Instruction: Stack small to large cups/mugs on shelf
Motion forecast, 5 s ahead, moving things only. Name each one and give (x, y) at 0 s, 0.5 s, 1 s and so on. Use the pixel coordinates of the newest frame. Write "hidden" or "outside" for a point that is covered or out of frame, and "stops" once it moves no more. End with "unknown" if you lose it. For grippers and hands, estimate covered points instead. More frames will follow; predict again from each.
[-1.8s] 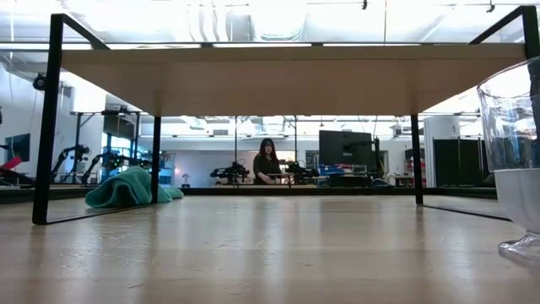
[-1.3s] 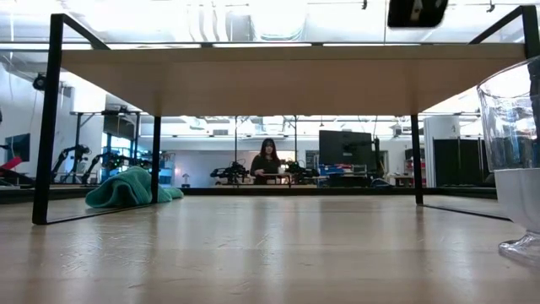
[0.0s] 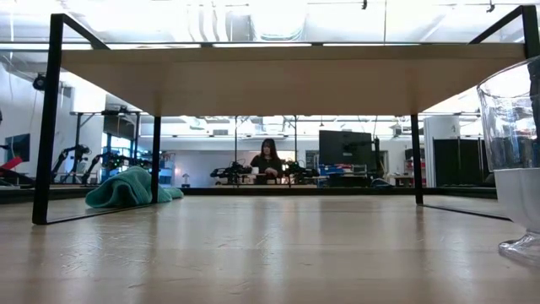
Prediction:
clear glass footed mug: (525, 159) (525, 159) (525, 159) (525, 159) (523, 158) (525, 131) (529, 85) (478, 58) (414, 36) (350, 15) (336, 8)

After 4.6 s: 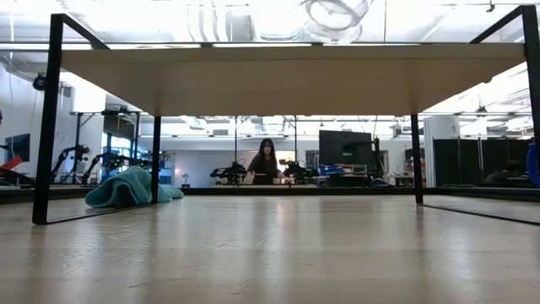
clear glass footed mug: (337, 10) (336, 8) (362, 8) (427, 12) (418, 15) (412, 17) (406, 19) (409, 23) stops

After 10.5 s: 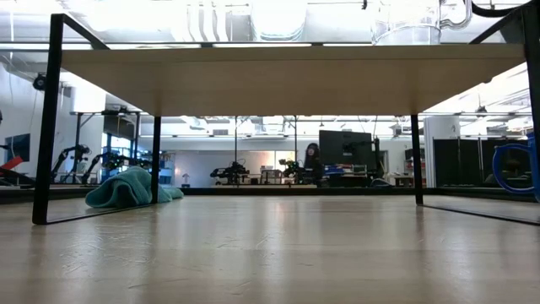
blue mug: (532, 168) (532, 168) (537, 165) (528, 83) (519, 2) hidden hidden (285, 3) (290, 7) (296, 12) (300, 16)

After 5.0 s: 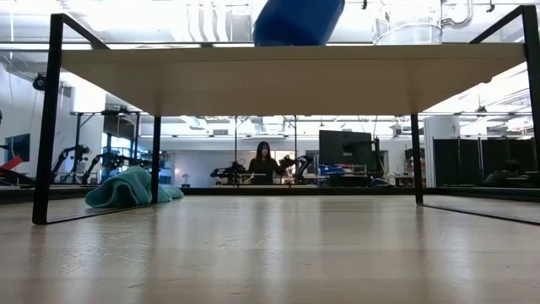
blue mug: (300, 16) (308, 17) (320, 20) (316, 25) (315, 21) (312, 18) (314, 19) (315, 20) (315, 21) (314, 24) (311, 28)

